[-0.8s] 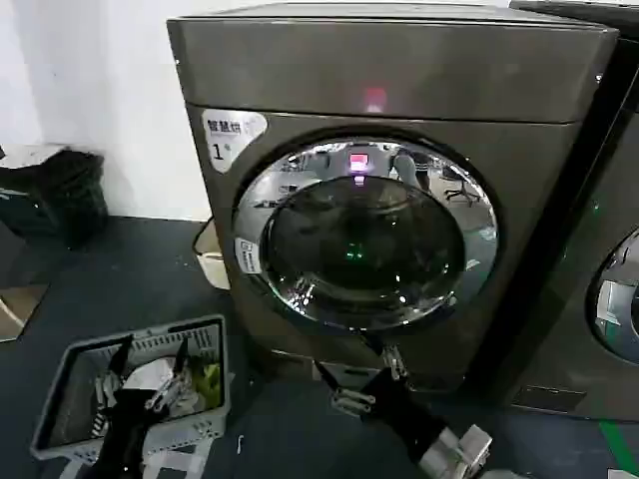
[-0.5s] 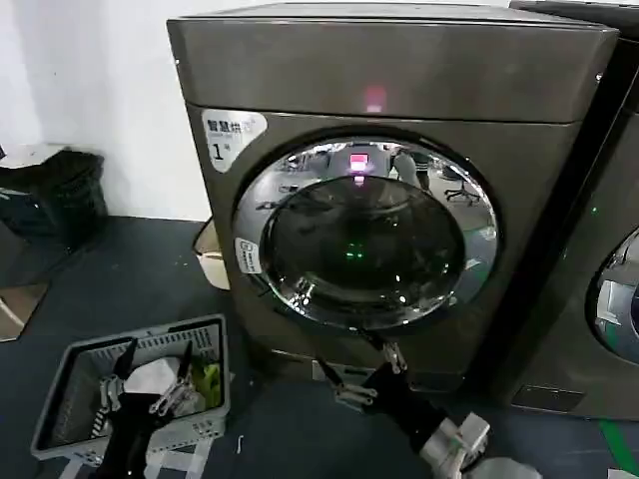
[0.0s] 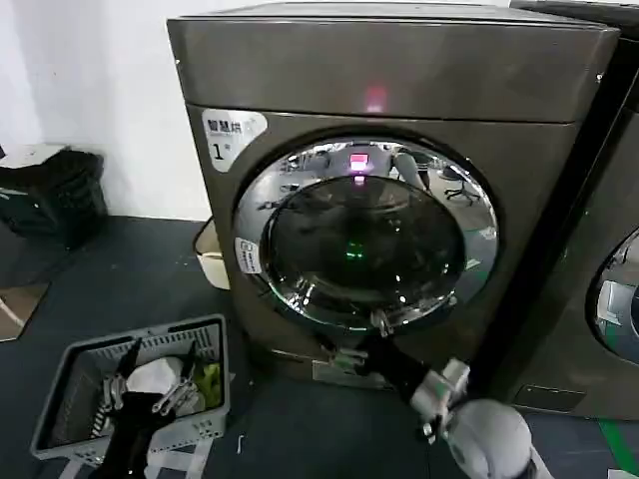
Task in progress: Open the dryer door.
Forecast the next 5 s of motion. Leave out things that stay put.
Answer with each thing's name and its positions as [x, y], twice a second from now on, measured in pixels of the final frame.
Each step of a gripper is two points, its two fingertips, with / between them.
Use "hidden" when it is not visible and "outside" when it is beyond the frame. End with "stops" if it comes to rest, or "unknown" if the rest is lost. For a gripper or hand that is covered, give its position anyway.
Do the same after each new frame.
round chrome-rimmed dryer door: [365, 237] [365, 237] [365, 237] [365, 237] [363, 243] [361, 250] [358, 262] [357, 276] [358, 288] [361, 300] [367, 313]
robot's left gripper: [144, 340]/[193, 343] [141, 341]/[191, 344] [132, 340]/[182, 342] [117, 339]/[168, 340] [101, 339]/[149, 338] [77, 320]/[120, 320] [99, 302]/[135, 301] [143, 282]/[172, 285] [209, 260]/[233, 270] [260, 277]/[280, 296] [299, 296]/[319, 323]
robot's right gripper: [320, 297]/[349, 270] [284, 278]/[310, 252] [266, 268]/[291, 243] [251, 267]/[276, 242] [240, 288]/[261, 260] [248, 331]/[261, 295] [267, 365]/[273, 323] [304, 401]/[304, 349] [398, 366]/[409, 320] [518, 299]/[556, 272] outside

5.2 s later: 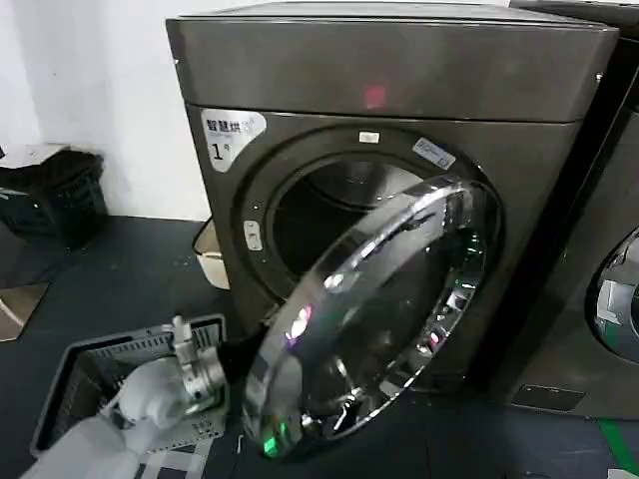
round chrome-rimmed dryer door: [371, 319] [472, 364] [579, 364] [591, 344] [602, 324] [602, 329] stops
robot's left gripper: [318, 303]/[337, 332] [386, 346]/[407, 385] [458, 361]/[482, 405] [508, 335]/[538, 377] [539, 319]/[574, 358] [526, 315]/[559, 354] [452, 282]/[483, 321] [338, 286]/[362, 319] [237, 301]/[256, 331] [166, 325]/[169, 362] [128, 349]/[119, 387]

